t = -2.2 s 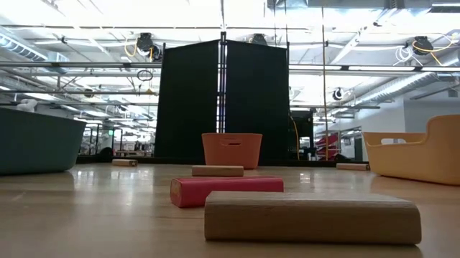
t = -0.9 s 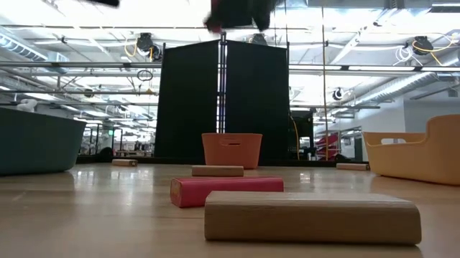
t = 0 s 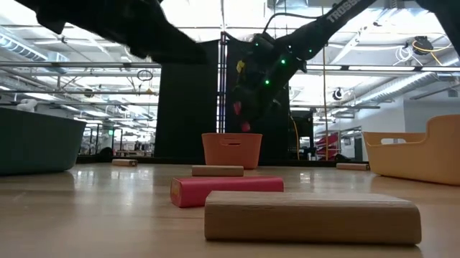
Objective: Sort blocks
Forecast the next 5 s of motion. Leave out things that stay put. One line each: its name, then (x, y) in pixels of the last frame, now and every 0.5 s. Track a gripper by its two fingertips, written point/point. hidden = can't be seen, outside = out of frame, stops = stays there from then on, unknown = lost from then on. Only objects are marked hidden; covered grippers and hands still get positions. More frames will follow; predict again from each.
red block: (226, 191) (226, 191) (226, 191) (226, 191) (218, 189) (207, 189) (208, 157) (217, 120) (226, 118) hidden hidden
robot's left gripper: (208, 58)/(204, 51) (195, 28)/(186, 12) outside outside outside outside outside outside outside outside outside
robot's right gripper: (235, 126)/(240, 127) (232, 102)/(237, 107) (233, 10)/(224, 37) (235, 162)/(223, 153) (223, 176)/(213, 169) (230, 207)/(218, 195) (231, 197)/(225, 191) (207, 104)/(208, 104) (236, 128)/(240, 129) (233, 127)/(241, 129) (213, 101)/(217, 111)

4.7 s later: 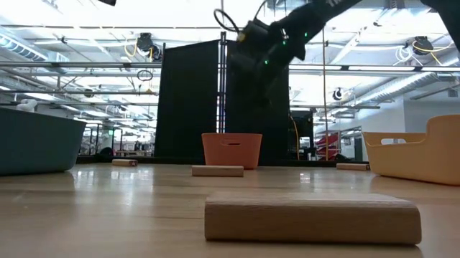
plain wooden block: (217, 171) (217, 171) (217, 171) (217, 171) (217, 171) (217, 171) (163, 94) (104, 37) (24, 58) hidden hidden
robot's left gripper: outside outside outside outside outside outside (121, 32)/(117, 26) (109, 48)/(109, 40) (107, 52)/(110, 45) stops
robot's right gripper: (223, 113)/(229, 120) (209, 101)/(214, 108) (195, 146)/(200, 146) (201, 162)/(205, 160) (219, 187)/(223, 183) (217, 186)/(220, 183) (181, 151)/(184, 151) (97, 28)/(105, 35) (15, 54)/(30, 60) (22, 84)/(41, 91) (37, 64)/(62, 74)

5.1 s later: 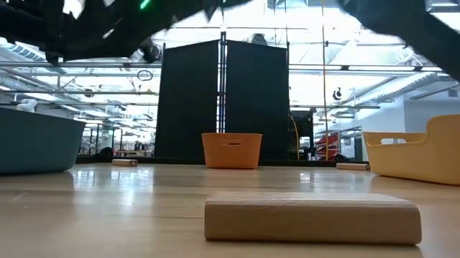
plain wooden block: (353, 167) (353, 167) (353, 167) (353, 167) (353, 167) (348, 164) (308, 130) (234, 68) (145, 51) (63, 64) (51, 88)
robot's left gripper: (106, 53)/(110, 46) (109, 47)/(110, 39) (111, 44)/(110, 34) (114, 39)/(116, 30) (114, 35)/(118, 26) (116, 35)/(119, 27) (116, 35)/(119, 28) (105, 49)/(113, 46) (100, 55)/(110, 54) (106, 56)/(115, 54) (106, 56)/(115, 54)
robot's right gripper: (57, 43)/(78, 55) (257, 39)/(268, 45) (327, 124)/(337, 122) (345, 155)/(354, 152) (353, 171)/(361, 168) (349, 171)/(354, 170) (311, 138)/(314, 139) (230, 56)/(233, 62) (144, 51)/(148, 58) (53, 55)/(61, 62) (45, 89)/(56, 94)

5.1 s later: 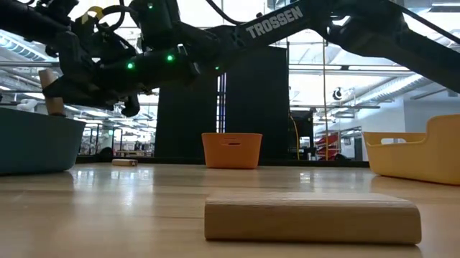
plain wooden block: (312, 218) (312, 218) (312, 218) (312, 218) (312, 218) (312, 218) (312, 218) (308, 215) (243, 176) (64, 72) (34, 53)
robot's left gripper: (107, 55)/(116, 53) (109, 55)/(117, 52) (108, 57)/(117, 54) (108, 57)/(117, 54) (119, 49)/(123, 42) (122, 38)/(123, 29) (121, 30)/(123, 20) (121, 27)/(123, 18) (121, 27)/(123, 18) (121, 28)/(123, 18) (121, 34)/(123, 25)
robot's right gripper: (46, 89)/(59, 96) (57, 88)/(72, 95) (117, 105)/(127, 113) (124, 120)/(135, 125) (190, 57)/(202, 70) (276, 28)/(265, 64) (313, 179)/(294, 183) (310, 251)/(297, 225) (234, 155)/(236, 156) (46, 64)/(57, 66) (25, 60)/(36, 62)

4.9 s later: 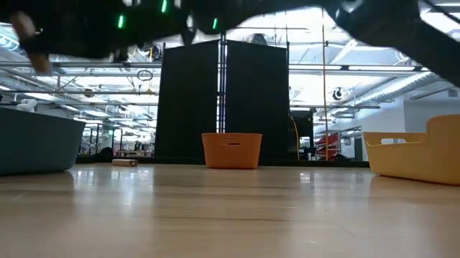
plain wooden block: (32, 43) (42, 94) hidden hidden hidden hidden hidden hidden hidden hidden hidden
robot's left gripper: (121, 30)/(123, 20) (120, 39)/(124, 32) (120, 38)/(124, 32) (120, 37)/(124, 32) (121, 34)/(124, 28) (121, 22)/(123, 12) (121, 15)/(121, 3) stops
robot's right gripper: (26, 43)/(37, 46) (33, 93)/(45, 95) (34, 84)/(56, 90) (116, 53)/(133, 66) outside outside outside outside outside outside outside

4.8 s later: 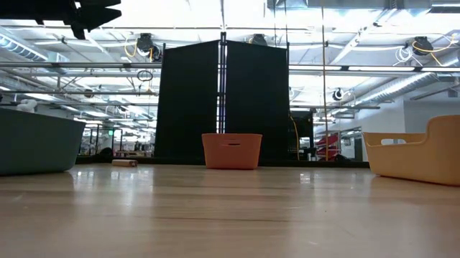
plain wooden block: hidden hidden hidden hidden hidden hidden hidden (428, 139) (239, 105) (81, 81) (56, 96)
robot's left gripper: (121, 13)/(121, 1) (121, 13)/(121, 1) (122, 14)/(121, 3) (121, 11)/outside (121, 9)/outside (121, 9)/outside (121, 9)/outside (121, 9)/outside (121, 22)/(123, 13) (107, 47)/(117, 45) (110, 49)/(121, 48)
robot's right gripper: outside outside outside outside outside outside outside (441, 156)/(435, 160) (138, 65)/(146, 71) (63, 71)/(72, 75) (43, 93)/(59, 99)

